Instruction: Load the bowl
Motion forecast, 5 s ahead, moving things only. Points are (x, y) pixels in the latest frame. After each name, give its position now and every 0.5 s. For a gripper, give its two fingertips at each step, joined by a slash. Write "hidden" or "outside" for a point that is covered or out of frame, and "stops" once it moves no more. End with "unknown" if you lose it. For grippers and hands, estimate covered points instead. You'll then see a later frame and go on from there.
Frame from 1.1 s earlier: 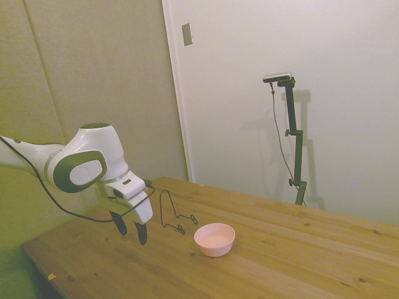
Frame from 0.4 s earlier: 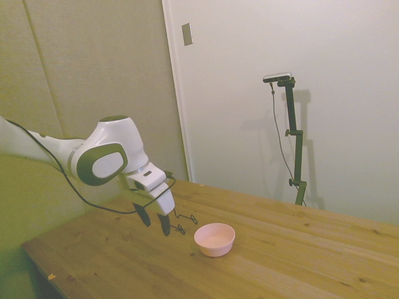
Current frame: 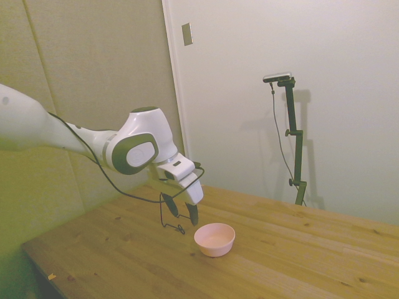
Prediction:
pink bowl: (214, 240) (214, 240) (214, 240) (214, 240) (212, 238) (205, 226) (190, 203) (183, 202) (178, 202) (178, 204) (177, 206)
robot gripper: (177, 217)/(195, 226) (190, 223)/(208, 233) (193, 233)/(211, 244) (196, 234)/(207, 241) (198, 233)/(201, 235) (191, 218)/(193, 219) (176, 193)/(178, 194) (170, 191)/(172, 192) (166, 190)/(168, 191) (165, 192)/(167, 193) (165, 194)/(167, 195)

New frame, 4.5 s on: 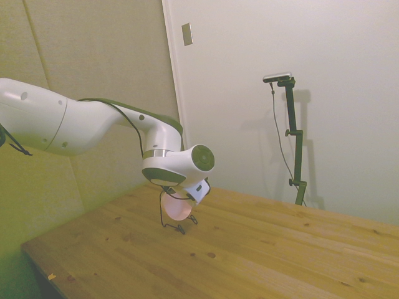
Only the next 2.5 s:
robot gripper: (165, 192)/(167, 193) (165, 194)/(167, 195) (164, 196)/(167, 198) (162, 193)/(169, 197) (159, 188)/(173, 195) (158, 186)/(175, 194)

